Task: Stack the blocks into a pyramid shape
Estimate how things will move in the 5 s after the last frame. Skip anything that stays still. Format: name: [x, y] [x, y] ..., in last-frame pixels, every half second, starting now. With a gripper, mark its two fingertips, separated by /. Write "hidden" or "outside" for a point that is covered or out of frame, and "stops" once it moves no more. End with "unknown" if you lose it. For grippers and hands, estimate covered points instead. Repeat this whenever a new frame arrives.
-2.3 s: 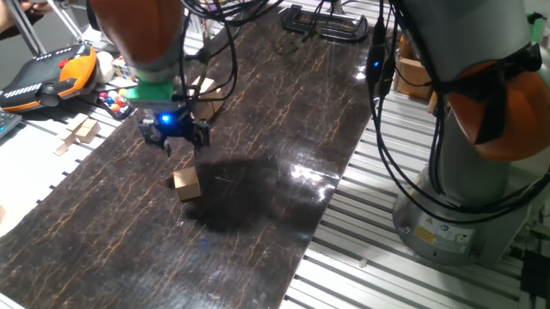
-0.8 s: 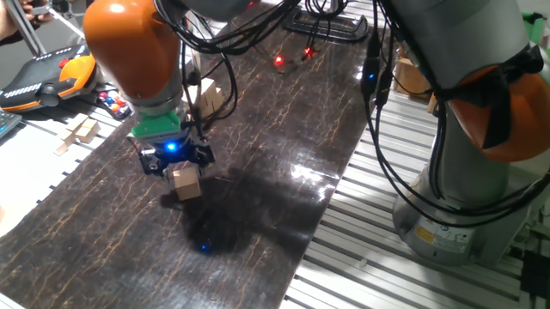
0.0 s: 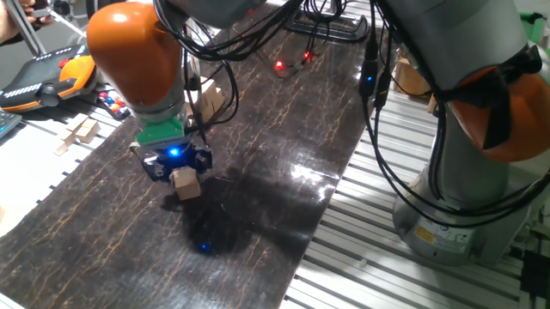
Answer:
wooden cube: [187, 184] [186, 179] [180, 148] [184, 118] [194, 104] [194, 102] [194, 99] [195, 89] [196, 82] stops
gripper: [169, 182]/[201, 176] [174, 179]/[196, 174] [172, 152]/[195, 150] [174, 118]/[197, 118] [185, 101]/[206, 103] [186, 100]/[207, 103] [186, 96]/[207, 99] [191, 78]/[210, 82] [188, 75]/[207, 80] stops

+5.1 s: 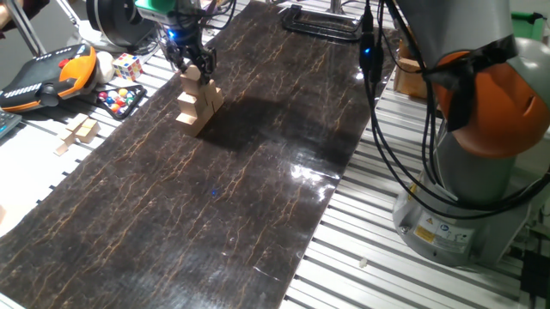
gripper: [187, 76]/[204, 81] [186, 76]/[203, 82] [186, 76]/[203, 82] [186, 76]/[203, 82] [186, 76]/[203, 82] [186, 76]/[203, 82] [186, 76]/[203, 83] [185, 76]/[204, 83] [181, 71]/[208, 82] [185, 65]/[213, 76] [200, 67]/[222, 73]

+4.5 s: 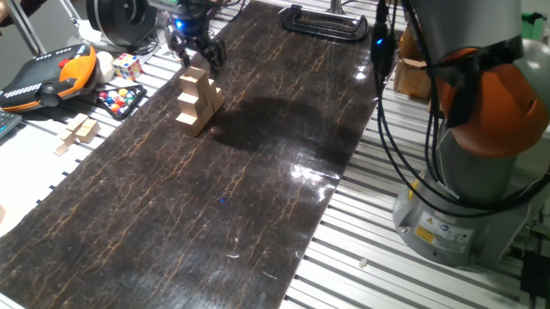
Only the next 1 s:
gripper: [187, 64]/[214, 75] [203, 69]/[222, 73] [215, 72]/[218, 73]

